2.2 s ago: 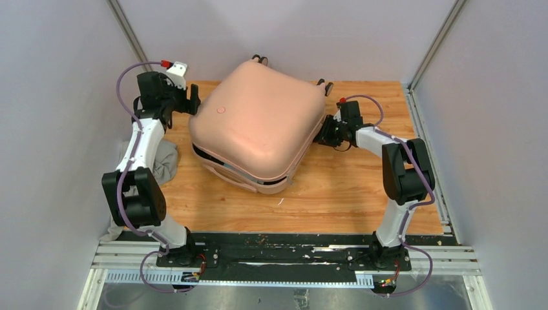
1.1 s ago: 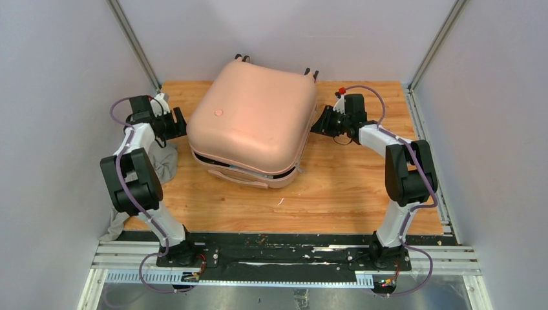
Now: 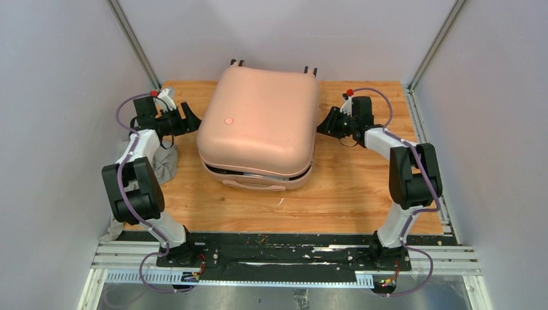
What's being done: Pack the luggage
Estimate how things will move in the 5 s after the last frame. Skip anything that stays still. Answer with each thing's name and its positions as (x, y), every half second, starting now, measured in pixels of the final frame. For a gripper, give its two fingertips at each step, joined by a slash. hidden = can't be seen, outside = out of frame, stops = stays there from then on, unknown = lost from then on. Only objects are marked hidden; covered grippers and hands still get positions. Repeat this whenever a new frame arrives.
pink hard-shell suitcase: (259, 127) (267, 129) (269, 129) (271, 129) (277, 127) (273, 130) (273, 132) (270, 131) (262, 123) (251, 129) (250, 130)
robot's left gripper: (193, 127)/(206, 124) (205, 135)/(217, 136) (207, 136)/(216, 132) (213, 124)/(221, 118) (221, 131)/(230, 127) (212, 147)/(220, 143) (209, 149)/(218, 145) (216, 149)/(225, 146) (231, 131)/(237, 132) (214, 148)/(222, 145) (199, 144)/(210, 144)
robot's right gripper: (315, 129)/(320, 131) (323, 127)/(331, 130) (329, 114)/(341, 115) (328, 131)/(338, 134) (326, 111)/(335, 114) (321, 120)/(329, 123) (318, 124)/(325, 127) (319, 123)/(326, 126) (313, 127)/(320, 130) (303, 136)/(310, 139) (306, 144)/(313, 146)

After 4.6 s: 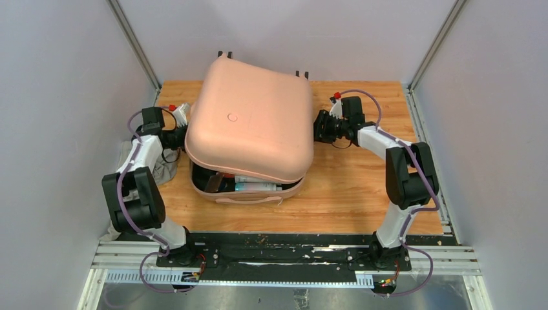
robot's left gripper: (208, 147)/(217, 145) (200, 144)/(211, 144) (209, 141)/(213, 139) (206, 141)/(208, 140) (204, 143)/(204, 142) (199, 143)/(201, 143) (193, 142)/(198, 142) (182, 133)/(189, 134) (186, 138)/(194, 139) (192, 140)/(196, 141) (194, 140)/(197, 141)
robot's right gripper: (303, 136)/(310, 139) (308, 148)/(315, 150) (302, 179)/(309, 176) (297, 177)/(303, 170) (299, 174)/(304, 168) (299, 174)/(303, 169) (299, 174)/(303, 170) (299, 174)/(302, 170) (300, 173)/(303, 170) (303, 172)/(304, 171) (305, 175)/(315, 168)

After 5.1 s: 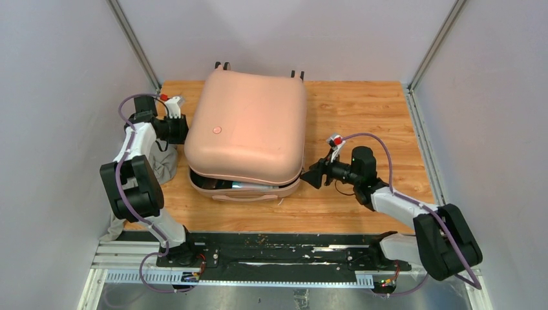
robot's right gripper: (301, 176)/(309, 167) (301, 174)/(301, 173) (304, 175)/(304, 175) (301, 194)/(304, 190) (305, 180)/(316, 171) (300, 177)/(310, 165) (299, 171)/(303, 167) (302, 167)/(302, 167) (301, 170)/(301, 169) (298, 183)/(298, 183) (279, 191)/(279, 191)

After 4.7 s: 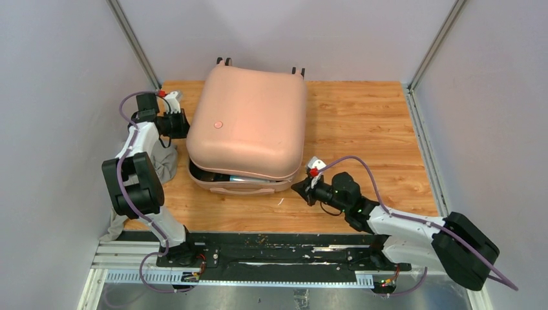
pink hard-shell suitcase: (247, 130) (247, 130) (251, 131) (260, 133) (270, 134) (284, 136) (288, 135) (288, 135) (284, 131) (277, 123) (261, 124)
robot's left gripper: (197, 135)/(197, 135) (198, 136)/(198, 136) (199, 136)/(199, 136) (202, 140)/(202, 140) (219, 153)/(219, 153) (240, 167)/(241, 168) (198, 137)/(207, 143) (191, 121)/(201, 120) (214, 120)/(223, 117) (213, 126)/(221, 124) (192, 149)/(202, 146)
robot's right gripper: (291, 186)/(291, 186) (269, 190)/(269, 190) (237, 187)/(237, 187) (230, 204)/(234, 194) (326, 126)/(339, 126) (325, 90)/(334, 93) (329, 92)/(341, 96) (362, 147)/(374, 155) (349, 159)/(356, 168) (340, 134)/(347, 141) (321, 129)/(328, 135)

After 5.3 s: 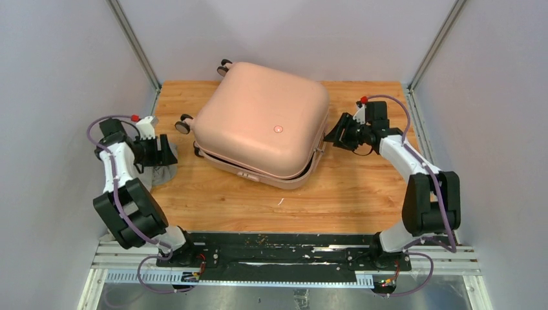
robot's left gripper: (164, 161)/(178, 160) (160, 131)/(178, 147) (178, 112)/(188, 135) (187, 110)/(191, 132) (189, 115)/(192, 131) stops
robot's right gripper: (325, 139)/(333, 144) (329, 152)/(339, 154) (323, 159)/(332, 157) (320, 160)/(329, 156) (316, 163)/(323, 157) (316, 156)/(321, 150) (315, 157)/(320, 152) (320, 152)/(325, 147) (314, 155)/(317, 150) (313, 156)/(314, 153) (316, 155)/(316, 155)

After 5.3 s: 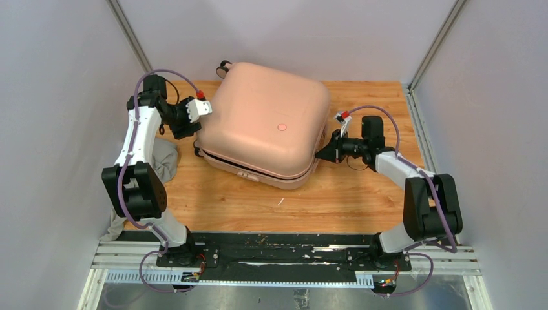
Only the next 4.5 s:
pink hard-shell suitcase: (263, 125) (263, 125) (264, 129) (264, 135) (265, 137) (265, 137) (265, 137) (267, 132) (270, 126) (270, 126)
robot's left gripper: (190, 119)/(195, 134) (190, 120)/(195, 135) (190, 124)/(195, 139) (185, 116)/(193, 128) (191, 113)/(193, 115) (181, 110)/(191, 132) (181, 118)/(187, 142) (183, 118)/(189, 143) (201, 126)/(203, 150) (201, 129)/(202, 144)
robot's right gripper: (315, 155)/(315, 155) (315, 162)/(315, 162) (308, 177)/(308, 177) (297, 193)/(297, 193) (293, 199)/(297, 193) (316, 182)/(329, 184) (312, 174)/(321, 178) (326, 160)/(327, 161) (329, 147)/(330, 147) (327, 146)/(339, 148)

